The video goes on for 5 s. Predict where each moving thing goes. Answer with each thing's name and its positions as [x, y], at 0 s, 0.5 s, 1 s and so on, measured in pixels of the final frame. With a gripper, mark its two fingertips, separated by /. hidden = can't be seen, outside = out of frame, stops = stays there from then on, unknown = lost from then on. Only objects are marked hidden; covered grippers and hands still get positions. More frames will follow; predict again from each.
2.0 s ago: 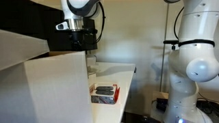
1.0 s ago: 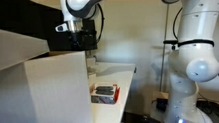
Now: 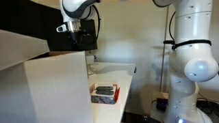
gripper: [78, 58]/[82, 61] [77, 58]/[80, 60] [75, 57]/[78, 59] [74, 59]/[77, 60] [74, 60]/[76, 61] [74, 58]/[77, 60] [74, 57]/[77, 59] [73, 55]/[76, 57] [70, 53]/[74, 55] [71, 56]/[77, 56] [75, 59]/[84, 59]

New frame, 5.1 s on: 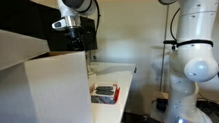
gripper: [76, 60]/[85, 60] [77, 66]/[89, 66] [78, 74]/[91, 74] [77, 79]/[91, 80] [74, 80]/[87, 82] [74, 83]/[87, 85] [73, 85]/[86, 87] [73, 87]/[86, 89] [74, 89]/[86, 90] [74, 90]/[87, 92] [75, 91]/[87, 93]

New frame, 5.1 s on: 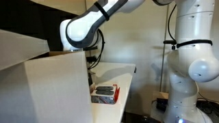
white box with printed labels: [76, 91] [76, 91] [75, 90] [74, 87] [74, 82] [75, 76] [75, 68] [74, 57] [74, 50] [75, 48] [75, 47]
gripper: [75, 92]/[87, 93] [75, 92]/[86, 94] [74, 92]/[85, 93] [73, 87]/[83, 89] [72, 81]/[82, 82] [74, 75]/[83, 76] [75, 67]/[84, 68] [74, 56]/[82, 57] [73, 49]/[80, 50] [74, 46]/[79, 48] [75, 46]/[79, 48]

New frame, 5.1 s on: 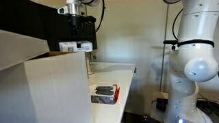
white box with printed labels: [76, 47] [76, 47] [75, 49] [74, 50] [74, 51] [74, 52] [74, 53] [74, 53] stops
gripper: [75, 46]/[79, 48] [76, 46]/[78, 48] [75, 47]/[77, 49] [74, 49]/[76, 51] [73, 50]/[75, 52] [74, 51]/[76, 53] [74, 51]/[76, 53] [73, 51]/[75, 53] [73, 50]/[75, 52] [72, 48]/[74, 50] [71, 46]/[73, 48]

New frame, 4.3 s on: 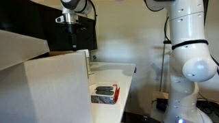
gripper: [73, 50]/[75, 51] [71, 47]/[73, 49] [70, 44]/[73, 46] [73, 43]/[77, 44] [82, 47]/[87, 48] [91, 50]/[97, 51] [98, 52]/[104, 52] [104, 49]/[112, 50] [107, 49]/[115, 49] [97, 49]/[105, 48] [87, 51]/[88, 50]

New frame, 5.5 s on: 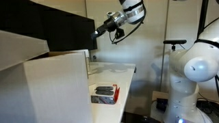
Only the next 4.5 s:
gripper: [92, 39]/[91, 37] [95, 40]/[96, 37] [101, 42]/[106, 39] [103, 46]/[108, 44] [103, 47]/[108, 45] [102, 47]/[107, 47] [99, 49]/[104, 50] [95, 49]/[100, 50] [94, 53]/[99, 54] [92, 56]/[97, 57]

